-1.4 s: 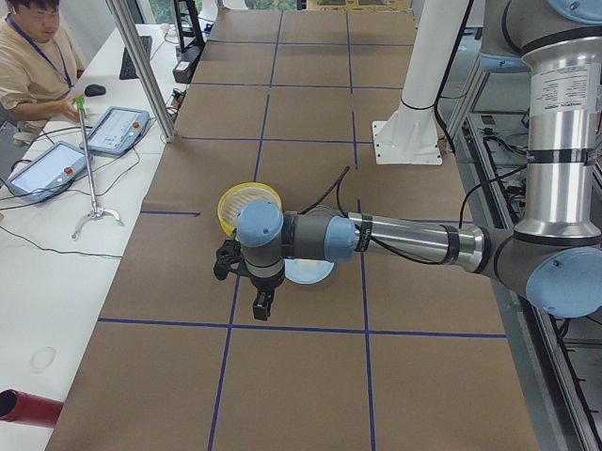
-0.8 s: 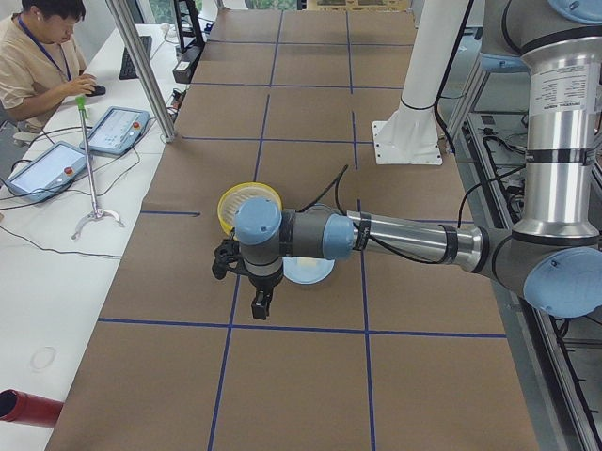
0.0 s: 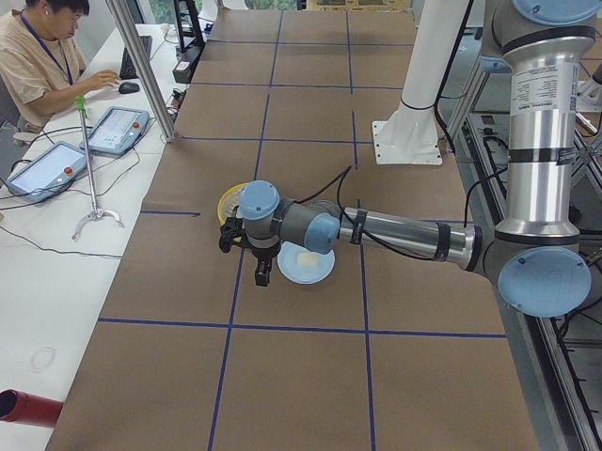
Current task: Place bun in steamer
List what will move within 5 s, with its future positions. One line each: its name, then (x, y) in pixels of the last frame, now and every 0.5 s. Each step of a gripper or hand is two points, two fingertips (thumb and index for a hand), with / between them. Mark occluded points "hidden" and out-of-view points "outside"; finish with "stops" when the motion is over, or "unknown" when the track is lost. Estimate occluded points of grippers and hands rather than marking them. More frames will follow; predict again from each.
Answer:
pale white bun: (307, 259) (307, 259) (307, 259) (307, 259) (307, 259) (306, 251) (305, 242) (284, 219) (255, 201) (248, 207) (249, 208)
black robot gripper: (262, 286)/(264, 279) (275, 281)/(277, 272) (288, 276)/(290, 266) (300, 271)/(301, 260) (302, 270)/(303, 260) (301, 260)/(302, 251) (299, 250)/(301, 241) (278, 226)/(281, 217) (251, 207)/(254, 198) (244, 212)/(246, 204) (248, 214)/(250, 205)
human hand (person's right) on the left: (111, 77)/(119, 76) (104, 77)/(111, 78) (97, 78)/(103, 79) (91, 78)/(97, 81) stops
human hand (person's left) on the right: outside outside outside (70, 61)/(74, 68) (74, 75)/(75, 83) (74, 77)/(76, 85) (74, 79)/(76, 87) (73, 81)/(74, 88) stops

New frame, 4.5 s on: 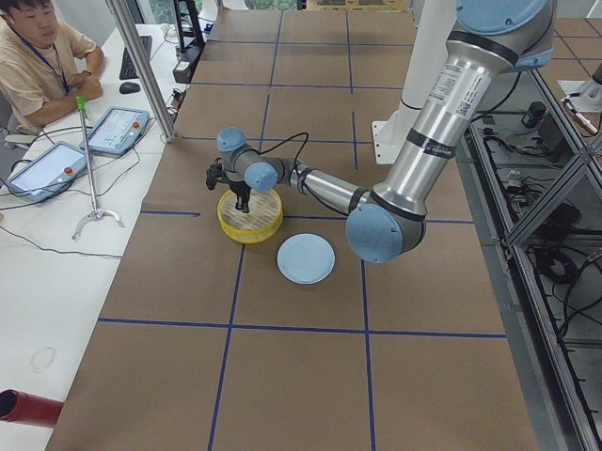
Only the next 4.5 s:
black robot gripper: (244, 212)/(245, 204) (248, 214)/(250, 205) (240, 211)/(242, 203) (230, 208)/(233, 200) (218, 237)/(222, 229) (228, 269)/(231, 261) (243, 300)/(246, 293) (259, 332)/(262, 326) (268, 335)/(270, 328) (266, 333)/(268, 326)
human hand (person's left) on the right: (73, 81)/(71, 88) (73, 81)/(71, 88) (73, 81)/(71, 88) (73, 81)/(71, 88) (73, 81)/(71, 88) (61, 64)/(57, 67) (44, 41)/(38, 40) (28, 19)/(20, 13) (51, 48)/(52, 56) (59, 63)/(62, 74)

